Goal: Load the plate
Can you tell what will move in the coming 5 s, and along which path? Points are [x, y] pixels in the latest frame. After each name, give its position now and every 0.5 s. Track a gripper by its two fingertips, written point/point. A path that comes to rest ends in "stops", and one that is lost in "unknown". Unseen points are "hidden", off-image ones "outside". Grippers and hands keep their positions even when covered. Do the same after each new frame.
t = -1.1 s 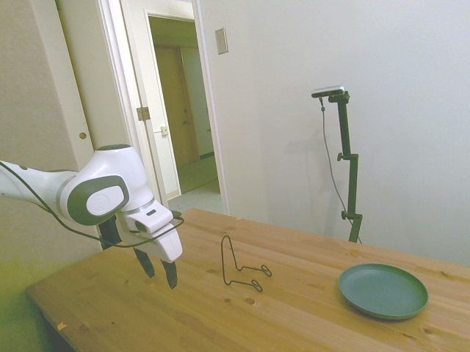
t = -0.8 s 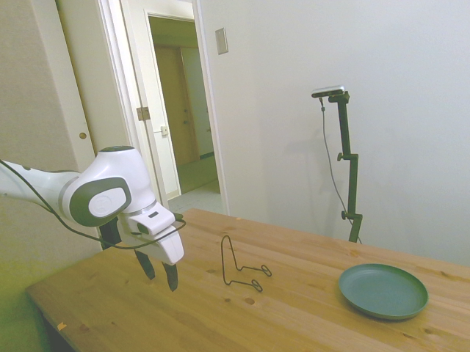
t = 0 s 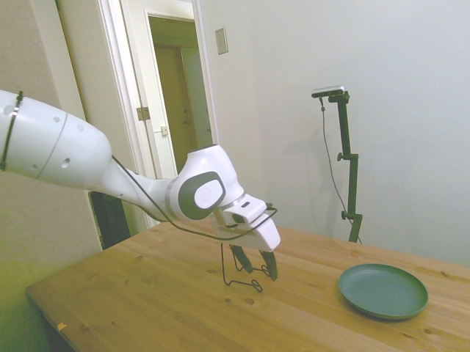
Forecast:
teal plate: [383, 292] [383, 292] [383, 292] [383, 292] [383, 292] [383, 292] [385, 292] [388, 293] [391, 295] [384, 299] [342, 283]
gripper: [276, 274]/[254, 268] [318, 262]/[294, 258] [334, 269]/[310, 266] [338, 273]/[313, 270] [352, 275]/[327, 273] [358, 280]/[333, 279] [360, 280]/[335, 280] [355, 283]/[339, 283] [350, 286]/[345, 286] [349, 286]/[349, 286] [315, 260]/[315, 260]

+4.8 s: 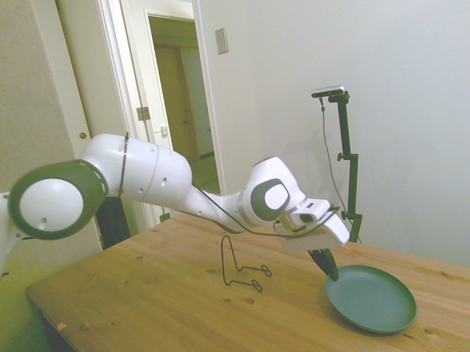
teal plate: [371, 299] [299, 260] [245, 243] [231, 241] [228, 234] [228, 237] [228, 241] [231, 247] [233, 249] [235, 250] [237, 251]
gripper: [335, 276]/[335, 276] [271, 237]/[271, 237] [217, 220]/[217, 220] [205, 216]/[205, 216] [203, 209]/[203, 209] [208, 212]/[208, 212] [208, 216]/[208, 216] [212, 220]/[212, 220] [216, 223]/[216, 223] [218, 224]/[218, 224] [221, 218]/[213, 214]

